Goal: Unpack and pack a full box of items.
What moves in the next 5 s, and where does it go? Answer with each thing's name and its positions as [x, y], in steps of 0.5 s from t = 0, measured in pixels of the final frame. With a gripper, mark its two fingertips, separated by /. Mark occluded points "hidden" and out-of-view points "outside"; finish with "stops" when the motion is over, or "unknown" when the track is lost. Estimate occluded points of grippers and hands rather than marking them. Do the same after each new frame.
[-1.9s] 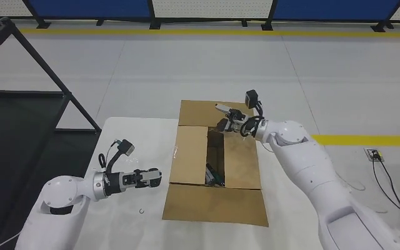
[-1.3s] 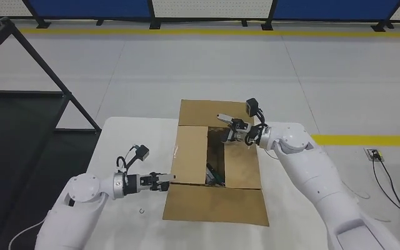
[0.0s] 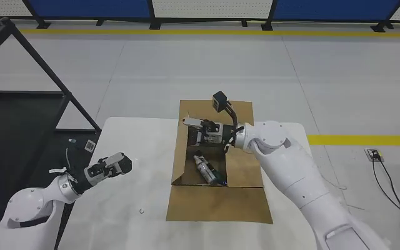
robot's left gripper: [130, 161]/[121, 154] [129, 160]/[120, 152] [112, 156]/[94, 150] [133, 154]/[119, 147] [131, 170]/[124, 158] [137, 170]/[133, 154] [148, 170]/[146, 152] [138, 161]/[134, 141] [125, 167]/[121, 149] [113, 157]/[103, 152] [137, 172]/[128, 182]
robot's right gripper: [185, 120]/[189, 137] [184, 120]/[187, 138] [160, 128]/[167, 141] [143, 129]/[154, 142] [147, 125]/[156, 138] [148, 123]/[157, 136] [147, 124]/[157, 137] [147, 124]/[157, 137] [148, 124]/[156, 138] [134, 126]/[149, 138] [132, 129]/[150, 141]

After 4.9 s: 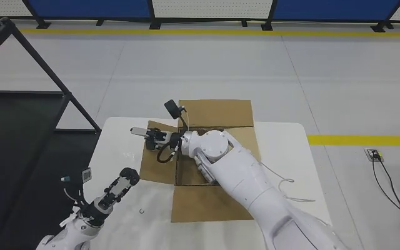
green-handled wrench: hidden hidden hidden [214, 167] [214, 167] [214, 167] [212, 168] [210, 169] [208, 169] stops
robot's left gripper: [134, 170]/[126, 180] [135, 171]/[119, 182] [143, 171]/[135, 175] [141, 170]/[133, 174] [144, 169]/[138, 172] [145, 168]/[140, 171] [149, 167]/[145, 170] [147, 166]/[142, 169] [146, 166]/[142, 168] [146, 167]/[144, 167] [149, 166]/[144, 170]
robot's right gripper: [132, 129]/[150, 142] [133, 128]/[151, 141] [140, 119]/[154, 131] [181, 102]/[189, 113] [251, 113]/[244, 124] [256, 120]/[251, 131] [268, 140]/[263, 154] [262, 148]/[257, 162] [262, 150]/[258, 163] [261, 153]/[255, 165] [259, 156]/[253, 167]

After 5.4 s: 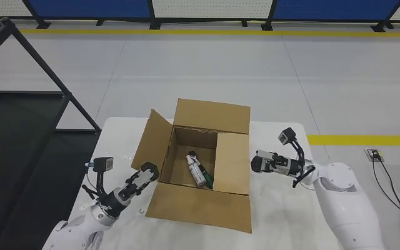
robot's left gripper: [154, 166]/[150, 172] [178, 164]/[183, 166] [201, 158]/[227, 152] [200, 158]/[230, 153] [199, 165]/[228, 160] [195, 165]/[222, 157] [205, 159]/[228, 148] [210, 156]/[228, 142] [219, 150]/[235, 138] [220, 145]/[235, 136] [219, 146]/[236, 138]
robot's right gripper: [258, 152]/[252, 163] [276, 155]/[260, 157] [272, 166]/[258, 164] [270, 169]/[257, 165] [269, 171]/[257, 168] [269, 172]/[257, 169] [273, 179]/[258, 172] [273, 186]/[259, 176] [268, 197]/[253, 183] [246, 228]/[235, 198] [237, 223]/[231, 195]

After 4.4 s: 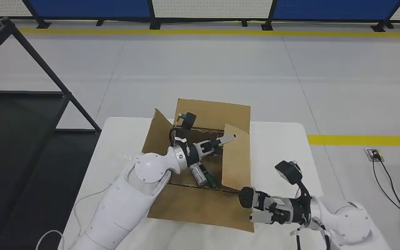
robot's left gripper: [219, 144]/[234, 135] [223, 145]/[240, 138] [206, 155]/[223, 146] [215, 152]/[231, 141] [221, 145]/[236, 135] [240, 143]/[260, 138] [251, 140]/[276, 136] [235, 144]/[257, 143] [196, 154]/[212, 151] [169, 166]/[177, 158] [154, 177]/[154, 170]
robot's right gripper: [253, 221]/[240, 194] [239, 221]/[232, 193] [237, 222]/[231, 194] [237, 223]/[232, 195] [227, 213]/[229, 189] [239, 211]/[237, 179] [245, 193]/[252, 171] [255, 178]/[262, 162] [263, 166]/[266, 155] [264, 164]/[267, 154] [260, 161]/[266, 154]

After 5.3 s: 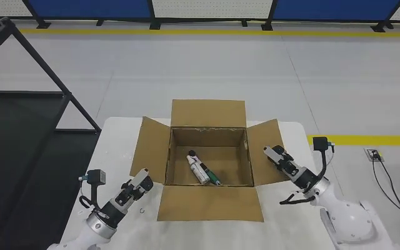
robot's left gripper: [147, 178]/[145, 170] [149, 178]/[146, 171] [145, 179]/[142, 172] [139, 179]/[135, 172] [126, 177]/[113, 174] [109, 178]/[76, 182] [91, 173]/[54, 170] [83, 179]/[46, 174] [86, 178]/[49, 172] stops
robot's right gripper: [265, 150]/[272, 150] [256, 151]/[267, 159] [244, 158]/[256, 164] [242, 156]/[254, 160] [239, 147]/[247, 147] [237, 144]/[242, 145] [194, 161]/[221, 146] [181, 168]/[210, 145] [180, 174]/[207, 150] [178, 174]/[204, 154] [181, 175]/[198, 163]

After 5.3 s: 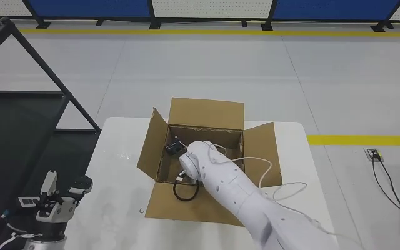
white bottle: hidden hidden hidden [194, 159] [192, 155] [188, 151] [187, 149] [187, 149] [187, 149] [188, 148] [193, 145]
robot's right gripper: [183, 175]/[195, 167] [186, 177]/[197, 169] [189, 176]/[198, 170] [188, 166]/[197, 161] [188, 158]/[197, 153] [184, 154]/[192, 148] [183, 153]/[190, 146] [183, 153]/[190, 146] [183, 153]/[190, 146] [184, 152]/[189, 148] [191, 145]/[196, 140]

